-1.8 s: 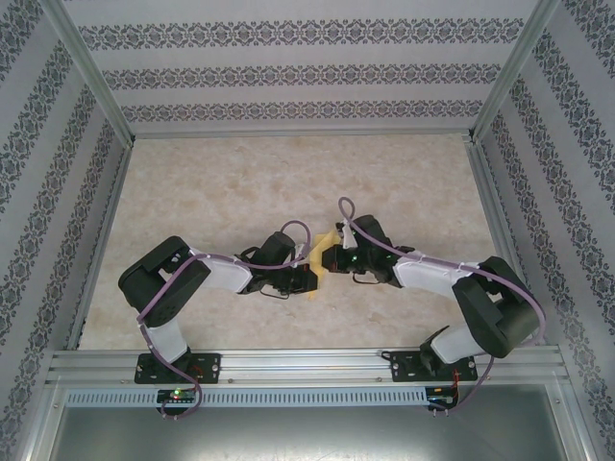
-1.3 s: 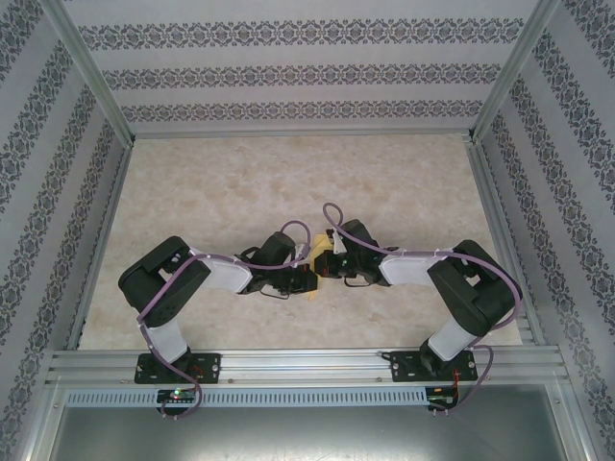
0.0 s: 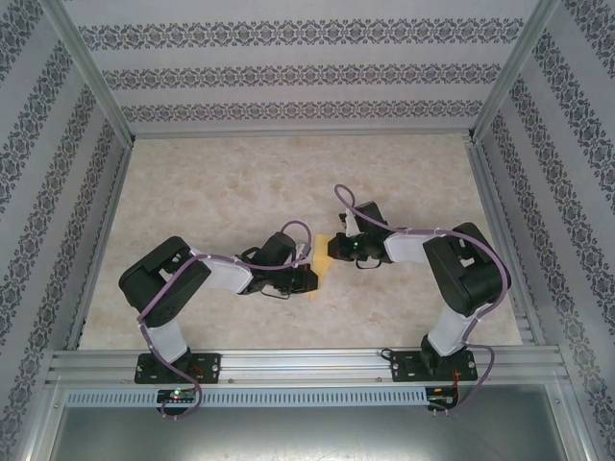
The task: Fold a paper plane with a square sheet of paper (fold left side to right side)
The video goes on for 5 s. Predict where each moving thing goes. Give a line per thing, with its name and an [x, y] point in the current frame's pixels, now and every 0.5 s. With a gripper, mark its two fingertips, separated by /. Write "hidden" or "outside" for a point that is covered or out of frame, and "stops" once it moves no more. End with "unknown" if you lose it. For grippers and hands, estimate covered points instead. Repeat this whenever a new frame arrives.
robot's right gripper: [329, 251]/[329, 251] [333, 244]/[333, 244] [340, 234]/[340, 234] [353, 215]/[353, 215] [327, 240]/[327, 240] [326, 251]/[326, 251] stops

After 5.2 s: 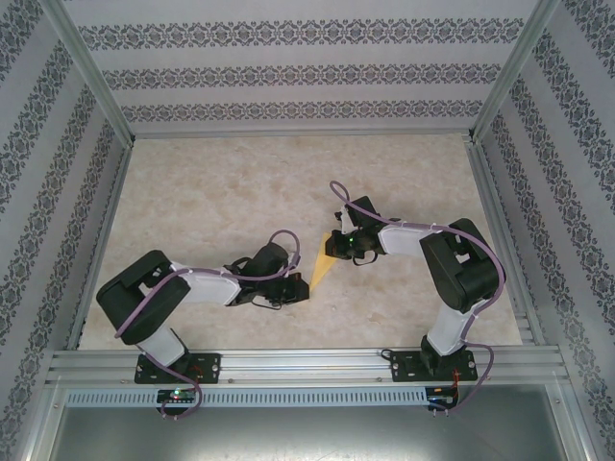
yellow folded paper plane: [325, 255] [325, 255] [324, 257] [322, 260] [319, 263] [321, 265] [297, 256] [314, 268] [320, 272] stops
robot's left gripper: [309, 296]/[310, 296] [317, 283]/[318, 283] [313, 291]/[314, 291] [297, 269]/[310, 268] [259, 260]/[278, 260] [252, 265]/[272, 265] [236, 259]/[258, 258] [228, 258]/[251, 256] [228, 254]/[256, 253] stops
robot's right gripper: [328, 252]/[328, 252] [328, 252]/[328, 252] [330, 248]/[332, 248] [332, 231]/[354, 235] [311, 252]/[333, 257] [331, 261]/[331, 261] [310, 248]/[310, 248] [333, 270]/[336, 270] [346, 253]/[371, 253] [329, 270]/[355, 267] [315, 287]/[335, 283]

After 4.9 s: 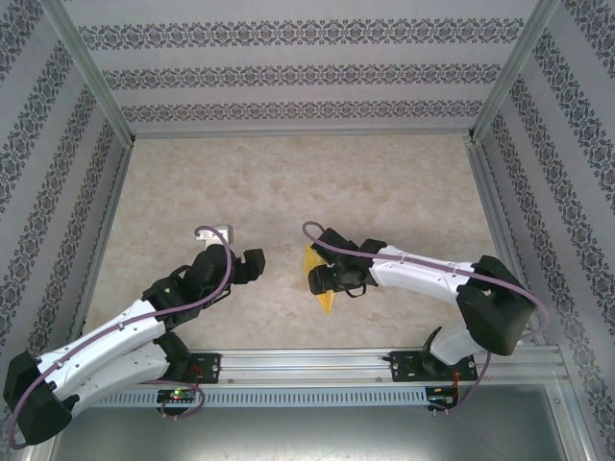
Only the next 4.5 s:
yellow folded paper plane: [321, 272] [320, 272] [319, 257] [317, 233] [320, 193] [321, 202] stops
robot's left gripper: [227, 254]/[258, 253] [227, 254]/[258, 253] [227, 254]/[258, 253] [227, 254]/[258, 253] [226, 255]/[260, 256] [224, 257]/[259, 258] [221, 255]/[256, 256] [199, 239]/[235, 234] [168, 217]/[207, 213] [178, 220]/[212, 220]
robot's right gripper: [317, 285]/[338, 282] [314, 288]/[328, 285] [319, 288]/[328, 286] [322, 278]/[323, 278] [320, 206]/[321, 206] [321, 217]/[324, 217] [319, 218]/[328, 217] [334, 210]/[360, 204] [405, 218]/[441, 223] [403, 214]/[436, 218]

